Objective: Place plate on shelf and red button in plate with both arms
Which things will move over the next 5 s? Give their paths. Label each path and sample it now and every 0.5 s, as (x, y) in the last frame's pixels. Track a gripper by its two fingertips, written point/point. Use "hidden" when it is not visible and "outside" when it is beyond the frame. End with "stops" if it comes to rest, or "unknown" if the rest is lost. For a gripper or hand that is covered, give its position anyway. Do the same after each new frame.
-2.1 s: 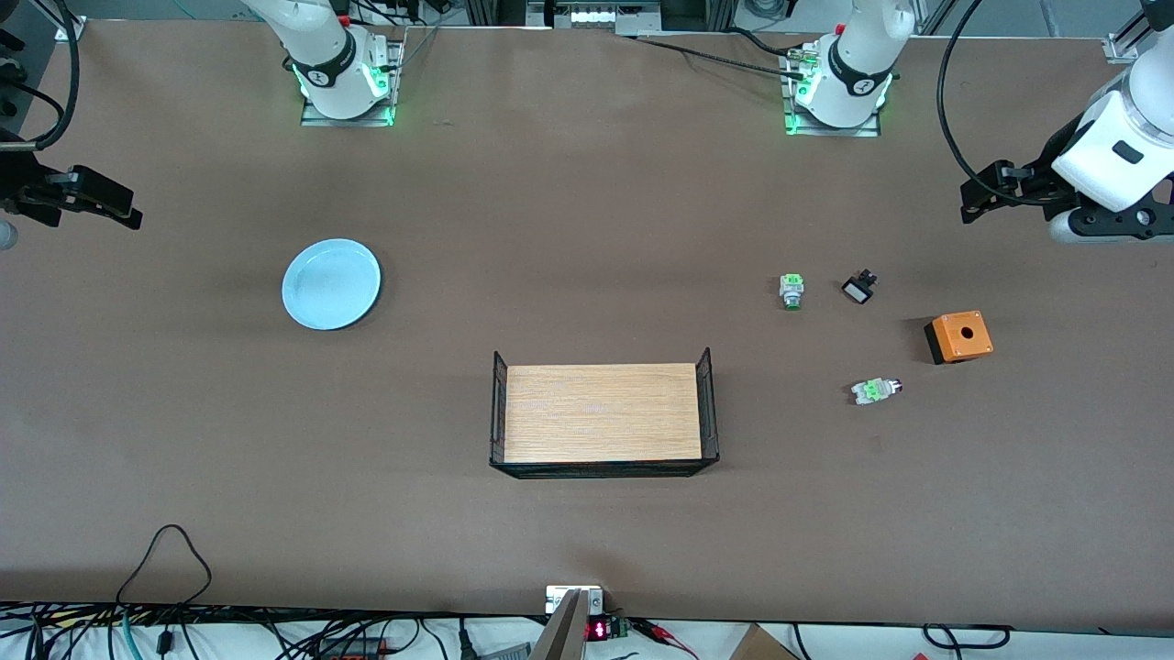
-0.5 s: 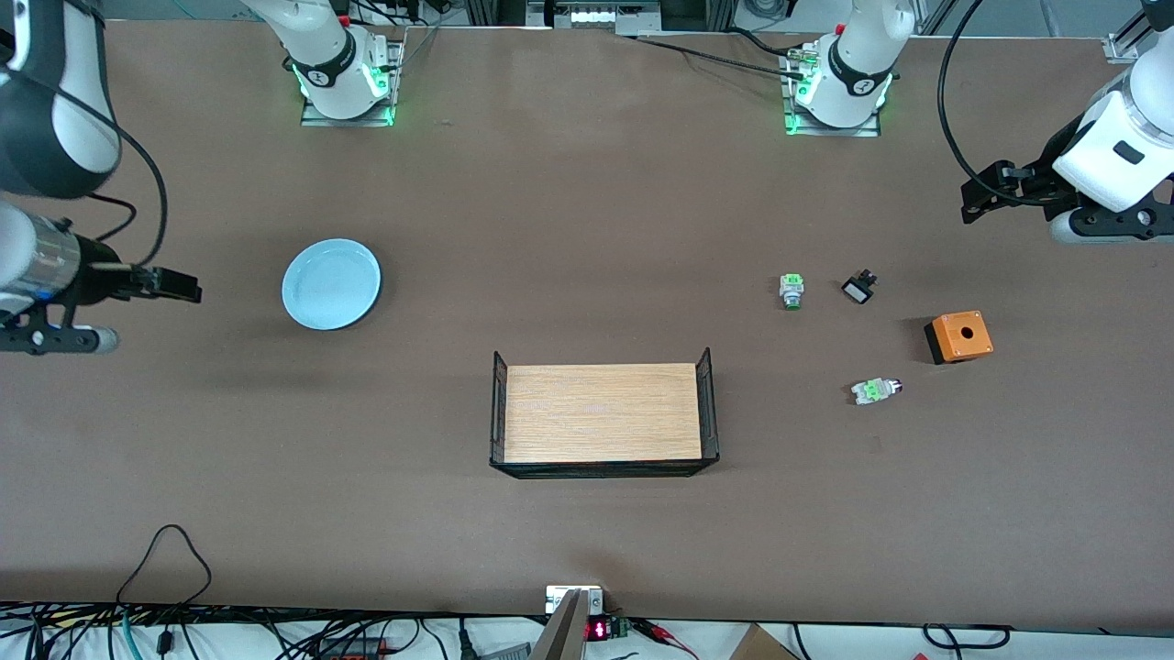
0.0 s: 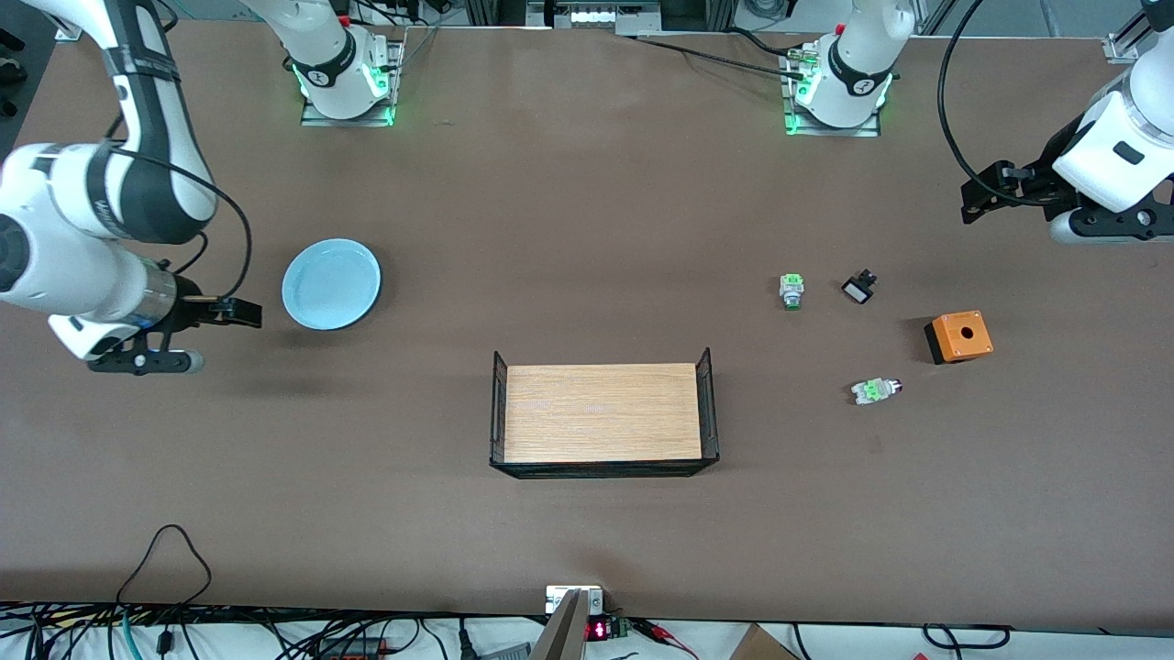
light blue plate: (332, 284) (332, 284) (332, 284) (332, 284) (333, 285) (338, 287) (343, 287) (341, 281) (383, 282) (434, 284) (480, 302)
robot's right gripper: (200, 320)/(256, 322) (233, 295)/(282, 299) (252, 283)/(299, 287) (259, 280)/(303, 284) (274, 279)/(303, 282) (293, 285)/(296, 285) (292, 282)/(293, 282) (288, 267)/(290, 267) (328, 257)/(329, 257) (386, 242)/(387, 243) (432, 262)/(433, 263)

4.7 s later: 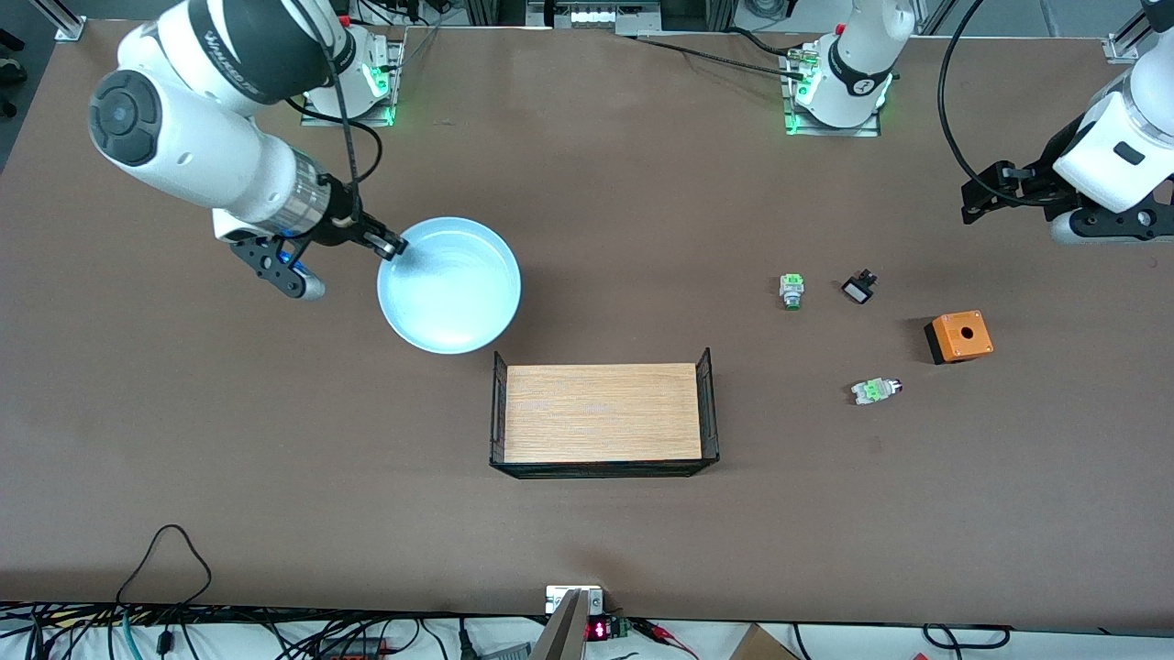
light blue plate: (449, 284) (493, 310) (534, 333) (554, 342) (575, 350) (583, 365) (583, 373) (583, 380) (583, 386) (584, 392) (588, 397)
robot's right gripper: (398, 246)/(399, 247) (453, 266)/(454, 267) (495, 289)/(496, 290) (525, 300)/(526, 302) (543, 300)/(544, 301) (549, 313)/(550, 315) (549, 324)/(550, 326) (549, 330)/(550, 331) (551, 341)/(552, 342) (553, 344)/(554, 345) (560, 354)/(561, 355)

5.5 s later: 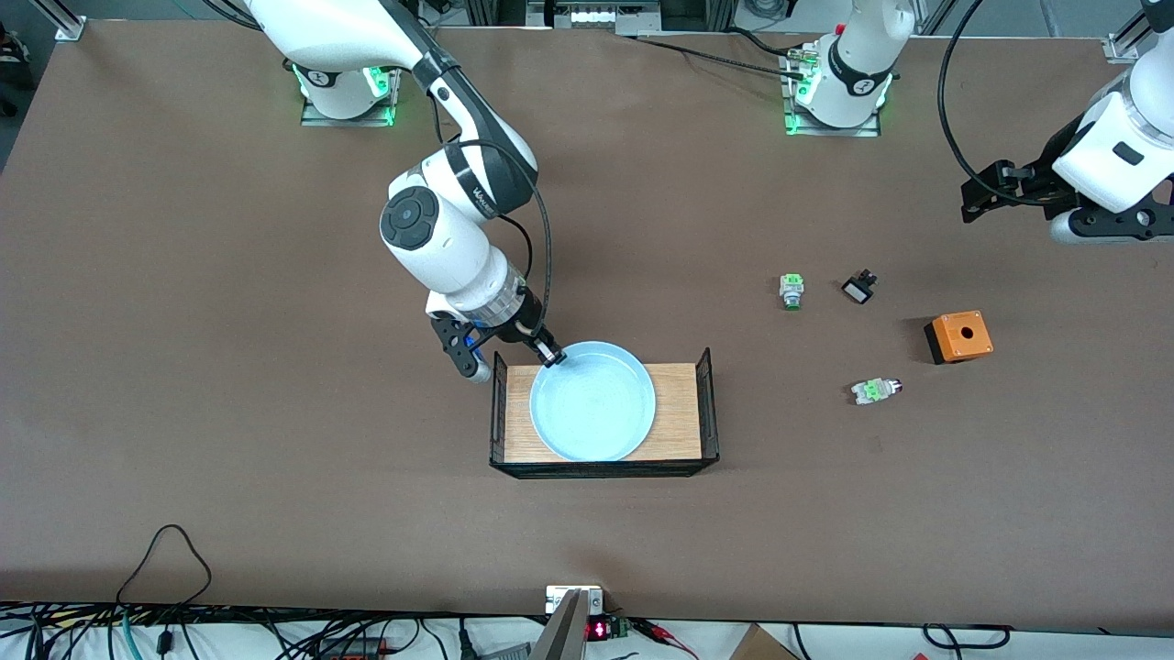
robot's left gripper: (967, 216)/(1042, 214) (967, 215)/(1042, 213) (967, 210)/(1043, 208) (960, 201)/(1034, 200) (949, 206)/(1021, 206) (935, 226)/(1004, 249) (900, 283)/(953, 319) (885, 322)/(924, 365) (876, 353)/(897, 400) (866, 357)/(885, 403) (867, 363)/(882, 403)
robot's right gripper: (555, 355)/(559, 360) (543, 338)/(567, 370) (517, 298)/(550, 337) (426, 274)/(470, 307) (286, 289)/(339, 312) (164, 296)/(233, 306) (82, 275)/(155, 281) (100, 249)/(171, 256) (97, 247)/(169, 253) (77, 234)/(153, 237) (80, 228)/(156, 232)

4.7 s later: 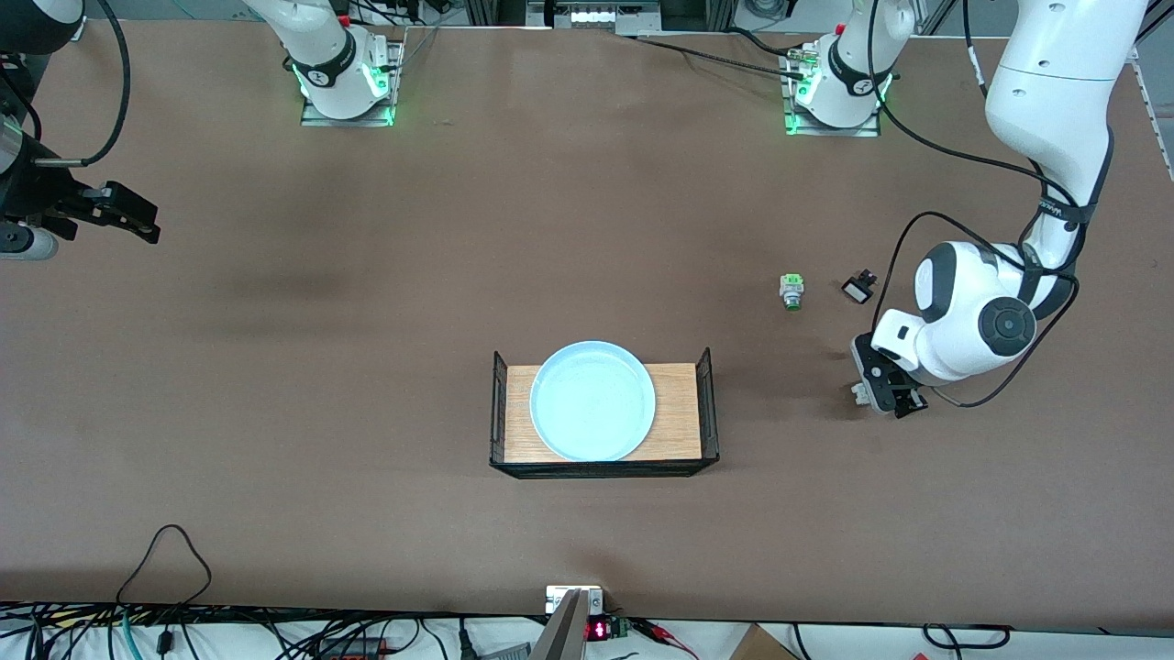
red button with white-green body: (875, 391) (873, 389) (875, 388) (883, 354) (801, 317) hidden hidden hidden hidden (614, 407) (614, 407)
robot's left gripper: (866, 357)/(884, 403) (866, 369)/(877, 399) (870, 382)/(877, 402) (882, 342)/(895, 363) (811, 303)/(834, 320) (663, 287)/(688, 298) (623, 370)/(648, 379) (591, 387)/(614, 397) (600, 397)/(624, 407) (589, 390)/(644, 412) (642, 322)/(702, 343)

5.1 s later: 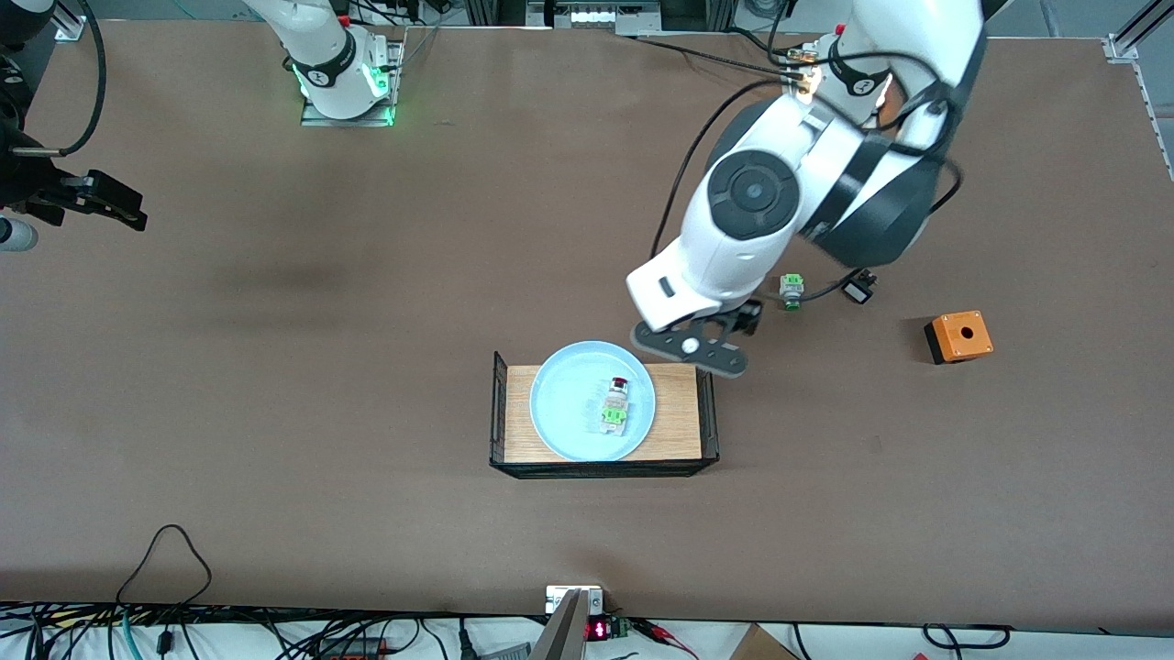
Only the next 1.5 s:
robot's left gripper: (659, 308)/(721, 328) (787, 280)/(859, 288) (842, 223)/(919, 231) (933, 238)/(1005, 248)

